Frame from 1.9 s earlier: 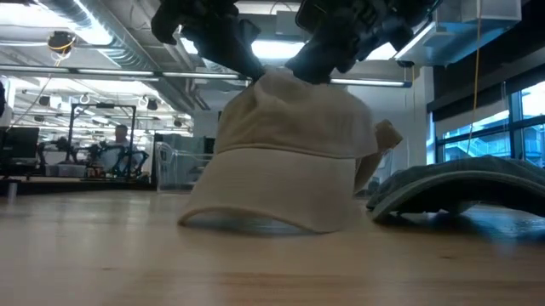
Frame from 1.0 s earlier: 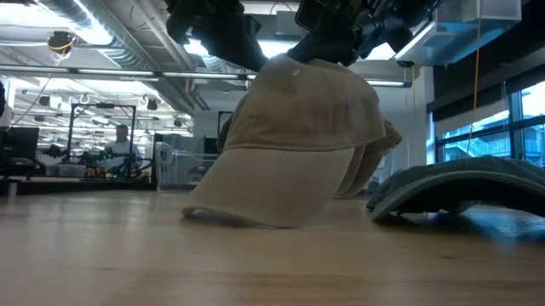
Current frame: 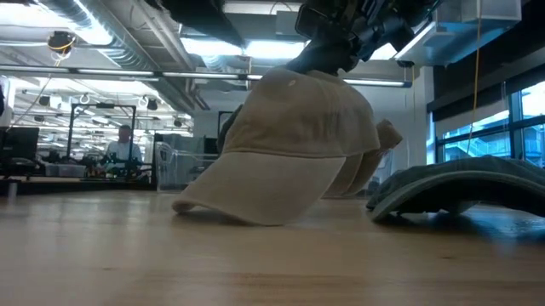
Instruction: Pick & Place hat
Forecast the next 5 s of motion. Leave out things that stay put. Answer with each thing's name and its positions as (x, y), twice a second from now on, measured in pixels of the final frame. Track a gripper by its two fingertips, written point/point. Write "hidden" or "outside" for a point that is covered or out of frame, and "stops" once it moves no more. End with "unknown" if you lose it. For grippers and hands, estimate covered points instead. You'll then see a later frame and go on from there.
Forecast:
tan baseball cap: (285, 148) (300, 126) (316, 86) (323, 90) (324, 121) (325, 153) stops
robot's left gripper: (243, 47)/(239, 46) (199, 23)/(197, 19) (194, 27)/(192, 22) (197, 35)/(195, 31) (199, 47)/(197, 43) (203, 63)/(201, 60) (204, 66)/(202, 64) (204, 67)/(202, 64) (200, 61)/(196, 57) (193, 55)/(187, 50) (193, 56)/(187, 51)
robot's right gripper: (289, 71)/(288, 75) (287, 54)/(287, 58) (309, 16)/(310, 18) (314, 62)/(316, 63) (312, 107)/(313, 107) (317, 119)/(319, 119) (321, 117)/(329, 116) (327, 79)/(335, 86) (408, 119)/(405, 120) (457, 142)/(473, 142) (450, 207)/(467, 212)

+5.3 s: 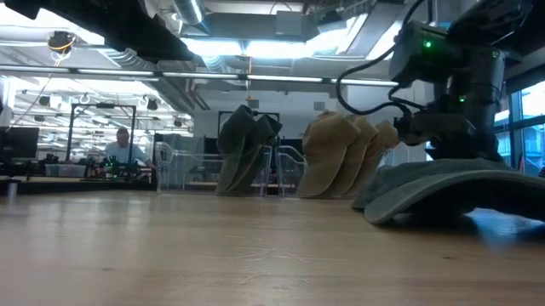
dark green baseball cap: (455, 190) (430, 190) (347, 165) (263, 139) (214, 126) (217, 130) (219, 134) (215, 106) (209, 70) (208, 51) (203, 52)
robot's left gripper: (193, 57)/(187, 52) (193, 57)/(188, 52) (204, 52)/(203, 45) (214, 42)/(217, 25) (235, 59)/(238, 44) (248, 61)/(248, 51) (245, 59)/(245, 58) (237, 46)/(237, 46) (215, 9)/(215, 9) outside outside
robot's right gripper: (447, 211)/(449, 211) (395, 181)/(395, 181) (307, 77)/(307, 77) (263, 63)/(263, 63) (248, 53)/(248, 53) (248, 56)/(248, 56) (249, 58)/(249, 58) (260, 53)/(261, 55) (285, 20)/(283, 27) (288, 44)/(287, 48) (281, 41)/(284, 50)

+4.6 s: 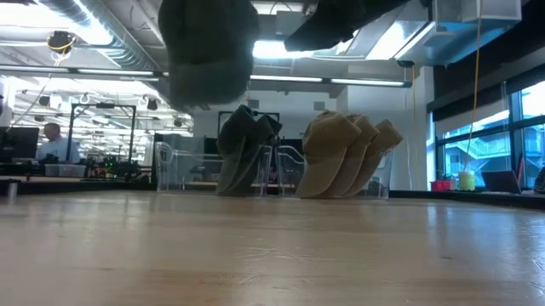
dark green baseball cap: (209, 48) (201, 53) (199, 57) (199, 60) (198, 68) (210, 78) (224, 76) (255, 80) (258, 65) (219, 45) (206, 57)
robot's left gripper: outside outside outside outside outside (229, 34)/(229, 34) (257, 46)/(257, 46) (257, 29)/(257, 29) (257, 4)/(257, 4) outside outside
robot's right gripper: (286, 46)/(287, 51) (280, 41)/(283, 51) (260, 36)/(259, 48) (251, 37)/(250, 44) (250, 39)/(250, 40) (247, 34)/(247, 34) (244, 16)/(244, 16) (245, 18)/(245, 26) (240, 23)/(240, 36) (243, 32)/(242, 44) (254, 69)/(255, 77)

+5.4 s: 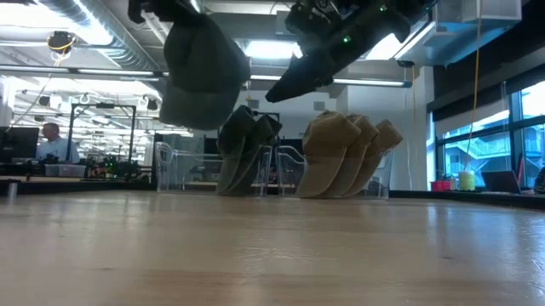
dark green baseball cap: (203, 74) (217, 93) (224, 107) (227, 118) (229, 123) (227, 126) (220, 133) (217, 139) (225, 140) (225, 144) (225, 148)
robot's left gripper: (204, 24)/(204, 24) (211, 46)/(211, 46) (226, 62)/(226, 62) (230, 82)/(230, 82) (234, 85)/(232, 87) (235, 94)/(232, 97) (230, 99)/(224, 104) (231, 106)/(224, 112) (248, 110)/(241, 117) (249, 108)/(242, 114) (258, 112)/(251, 120)
robot's right gripper: (268, 99)/(272, 100) (267, 100)/(273, 102) (267, 100)/(273, 102) (266, 98)/(272, 99) (265, 96)/(271, 98) (265, 96)/(271, 98) (262, 103)/(268, 104) (250, 102)/(257, 103) (250, 101)/(257, 102) (252, 106)/(259, 106) (252, 106)/(259, 106)

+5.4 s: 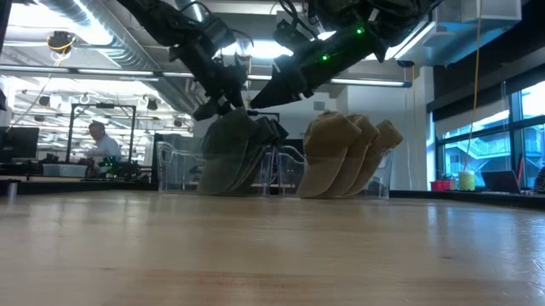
robot's left gripper: (245, 114)/(239, 122) (242, 90)/(241, 97) (211, 28)/(201, 20) (193, 46)/(186, 37) (177, 80)/(174, 73) (169, 81)/(166, 74) (155, 78)/(153, 71) (154, 81)/(152, 74) stops
robot's right gripper: (252, 106)/(259, 106) (256, 104)/(262, 104) (332, 81)/(331, 88) (395, 58)/(386, 73) (426, 44)/(408, 62) (437, 53)/(419, 70) (446, 47)/(427, 64) (452, 42)/(432, 57) (449, 64)/(430, 74) stops

